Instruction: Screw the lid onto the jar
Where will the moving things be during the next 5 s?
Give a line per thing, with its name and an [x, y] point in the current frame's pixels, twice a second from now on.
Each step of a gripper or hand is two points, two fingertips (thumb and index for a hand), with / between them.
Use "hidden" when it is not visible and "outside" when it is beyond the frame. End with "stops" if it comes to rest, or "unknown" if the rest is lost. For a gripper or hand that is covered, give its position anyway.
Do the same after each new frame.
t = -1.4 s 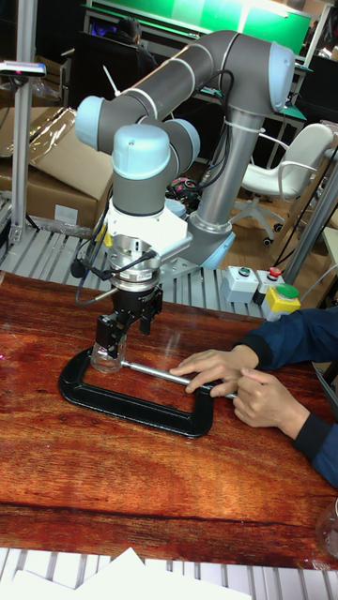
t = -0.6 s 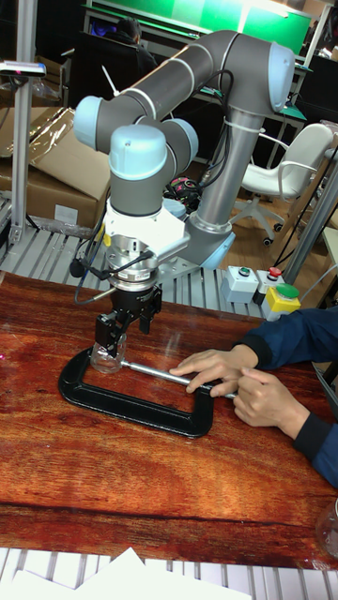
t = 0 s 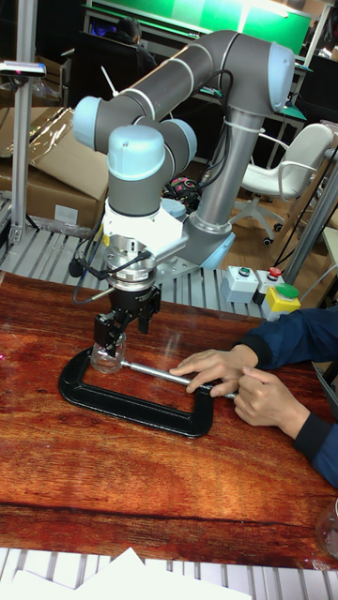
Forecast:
black two-finger gripper: [111, 355]/[143, 332] [109, 354]/[141, 331] [107, 353]/[139, 330] [104, 353]/[135, 330] [100, 352]/[129, 331] [97, 351]/[125, 331] [98, 350]/[124, 331] [99, 350]/[122, 332] [98, 350]/[122, 332] stops
hand on the left: [211, 394]/[187, 391] [211, 394]/[187, 391] [211, 394]/[187, 391] [211, 394]/[187, 391] [211, 394]/[187, 391] [211, 394]/[187, 391] [211, 394]/[187, 390] [211, 394]/[186, 390] [148, 379]/[127, 362] [155, 379]/[139, 366] [179, 382]/[168, 377]

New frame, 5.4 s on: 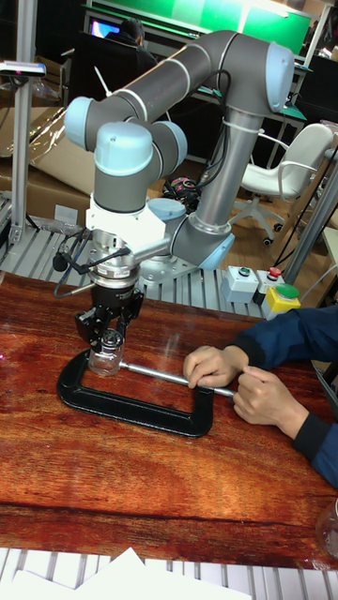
black two-finger gripper: [97, 351]/[120, 335] [96, 352]/[124, 335] [95, 353]/[127, 335] [98, 352]/[121, 333] [99, 352]/[118, 332] [99, 351]/[118, 332] [98, 351]/[118, 333] [97, 351]/[119, 334] [96, 351]/[122, 336] [95, 351]/[126, 338] [93, 352]/[131, 340]

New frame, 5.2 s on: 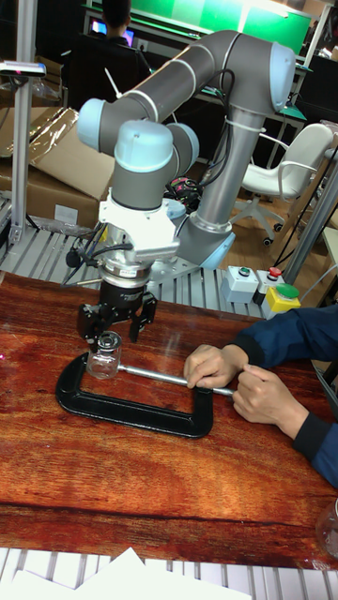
black two-finger gripper: [93, 352]/[133, 341] [96, 354]/[128, 337] [100, 356]/[124, 333] [98, 355]/[121, 333] [97, 354]/[118, 334] [95, 353]/[115, 334] [92, 352]/[117, 340] [89, 351]/[120, 343] [86, 351]/[122, 343] [91, 350]/[128, 339] [102, 348]/[133, 334]

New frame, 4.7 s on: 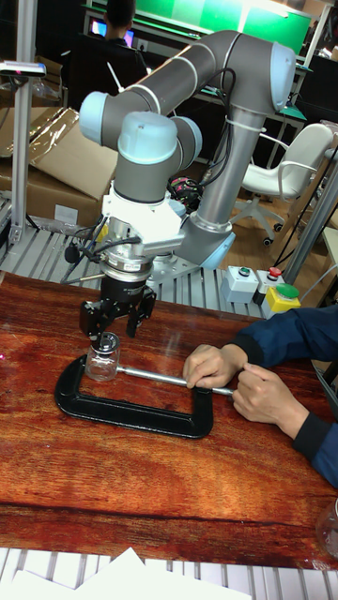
black two-finger gripper: [96, 349]/[131, 337] [106, 347]/[134, 333] [109, 347]/[132, 331] [108, 349]/[127, 330] [106, 351]/[121, 329] [110, 355]/[121, 330] [118, 360]/[125, 331] [119, 361]/[123, 332] [117, 362]/[121, 333] [115, 362]/[118, 334] [111, 361]/[115, 334]
hand on the left: [197, 384]/[189, 386] [197, 384]/[189, 386] [189, 382]/[178, 379] [174, 377]/[160, 366] [160, 372]/[141, 353] [141, 366]/[120, 346] [118, 359]/[97, 344] [140, 366]/[121, 357] [174, 376]/[157, 374] [200, 384]/[186, 388] [200, 384]/[186, 388]

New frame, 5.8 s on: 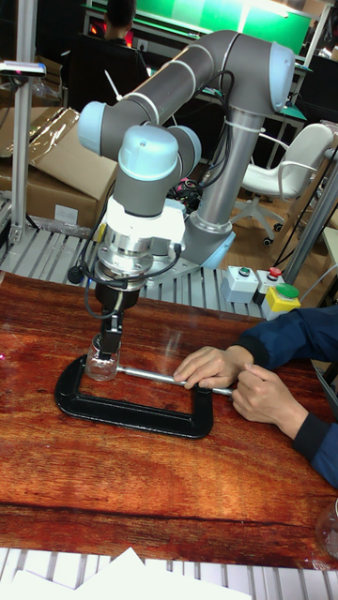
round silver lid: [106, 344] [106, 344] [106, 344] [107, 344] [108, 343] [108, 343] [106, 346] [104, 349] stops
small clear glass jar: [103, 360] [103, 360] [103, 360] [103, 359] [104, 358] [104, 358] [102, 361] [101, 365] [99, 367] stops
black two-finger gripper: [105, 359]/[110, 335] [104, 359]/[111, 335] [103, 360]/[111, 336] [101, 360]/[112, 336] [99, 358]/[114, 336] [95, 357]/[115, 338] [90, 358]/[116, 344] [84, 359]/[116, 350] [79, 360]/[118, 354] [83, 359]/[128, 349] [101, 359]/[134, 335]

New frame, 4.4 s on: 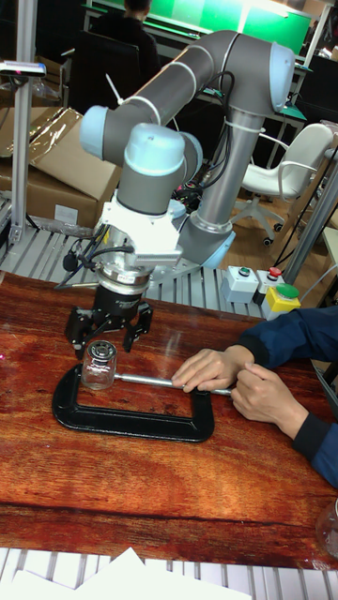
black two-finger gripper: [79, 360]/[127, 352] [98, 359]/[133, 338] [103, 361]/[125, 336] [104, 363]/[114, 338] [104, 365]/[108, 339] [101, 364]/[107, 341] [97, 363]/[108, 341] [93, 361]/[108, 341] [87, 361]/[110, 344] [78, 363]/[112, 350] [70, 364]/[115, 356]

